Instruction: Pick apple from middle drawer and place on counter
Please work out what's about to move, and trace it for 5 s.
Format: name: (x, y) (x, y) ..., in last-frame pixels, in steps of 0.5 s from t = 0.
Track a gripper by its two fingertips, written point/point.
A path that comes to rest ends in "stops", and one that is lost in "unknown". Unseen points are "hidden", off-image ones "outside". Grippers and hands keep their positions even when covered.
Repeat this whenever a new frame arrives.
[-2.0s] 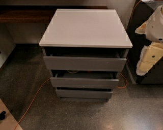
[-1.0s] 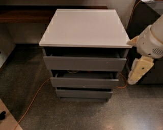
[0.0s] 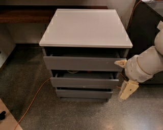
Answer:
robot gripper: (115, 63)/(121, 100) (111, 67)/(118, 102) (109, 69)/(117, 103) (107, 70)/(114, 102) (104, 71)/(109, 102) (101, 73)/(106, 102) (99, 75)/(102, 102) (97, 76)/(100, 101) (97, 75)/(98, 99) stops

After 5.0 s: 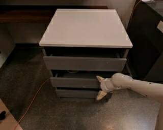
red apple: (89, 69) (89, 69) (89, 69) (89, 69) (89, 70) (89, 71) (89, 71) (89, 72) (90, 74) (90, 74) (90, 75)
gray drawer: (84, 79) (84, 79) (84, 79) (84, 79) (84, 80) (84, 81) (84, 81) (84, 82) (84, 82) stops
white bowl: (73, 69) (73, 69) (73, 69) (73, 69) (73, 69) (73, 70) (73, 70) (72, 71) (73, 72) (73, 73) (72, 74)
robot gripper: (97, 76)/(98, 100) (96, 76)/(96, 98) (95, 74)/(95, 95) (94, 76)/(93, 91) (93, 77)/(92, 86) (92, 79)/(92, 86) (92, 79)/(92, 86) (92, 81)/(92, 87) (92, 83)/(92, 89) (92, 83)/(92, 89) (92, 84)/(92, 90)

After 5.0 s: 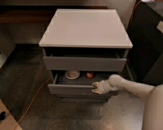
red apple: (90, 75) (90, 76) (90, 76) (90, 76) (90, 76) (90, 76) (90, 76) (90, 76) (90, 76) (90, 77) (90, 79)
white bowl: (72, 74) (72, 74) (72, 74) (72, 74) (72, 74) (72, 74) (72, 74) (72, 74) (72, 74) (72, 76) (72, 78)
robot gripper: (92, 84)/(92, 90) (92, 85)/(92, 93) (92, 83)/(92, 100) (92, 82)/(92, 102) (90, 85)/(90, 94) (90, 86)/(90, 88) (90, 82)/(90, 84) (90, 82)/(90, 83) (90, 83)/(90, 85) (90, 85)/(90, 86) (91, 87)/(91, 88)

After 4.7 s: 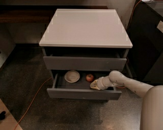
red apple: (90, 78) (90, 80) (90, 82) (90, 83) (90, 85) (90, 86) (90, 88) stops
gray drawer: (84, 86) (84, 87) (84, 88) (84, 89) (84, 90) (84, 91) (84, 92) stops
white bowl: (72, 77) (72, 78) (72, 80) (72, 82) (71, 84) (71, 85) (71, 86) stops
robot gripper: (90, 85)/(91, 87) (91, 87)/(91, 89) (91, 89)/(91, 91) (91, 92)/(91, 93) (91, 94)/(91, 96) (91, 96)/(91, 98) (91, 98)/(91, 100) (91, 99)/(91, 101) (90, 96)/(91, 99) (90, 92)/(90, 98) (91, 87)/(90, 99)

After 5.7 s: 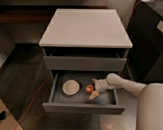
red apple: (90, 89) (90, 89) (90, 89) (90, 88) (90, 86) (91, 83) (92, 80) (91, 78) (91, 75) (91, 70) (91, 63)
robot gripper: (93, 79)/(89, 99) (91, 82)/(88, 97) (89, 84)/(88, 94) (90, 82)/(88, 93) (89, 80)/(88, 91) (89, 77)/(88, 89) (90, 74)/(89, 87) (89, 71)/(89, 84) (89, 68)/(88, 81) (89, 64)/(88, 77) (89, 57)/(88, 70)

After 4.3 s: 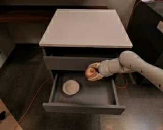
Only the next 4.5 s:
red apple: (91, 73) (91, 66) (91, 58) (92, 50) (92, 42) (95, 39) (97, 36) (99, 34) stops
robot gripper: (89, 67)/(88, 79) (89, 59)/(88, 72) (89, 52)/(88, 66) (89, 43)/(89, 57) (90, 35)/(90, 49) (93, 33)/(92, 46) (95, 30)/(94, 42) (97, 28)/(96, 40) stops

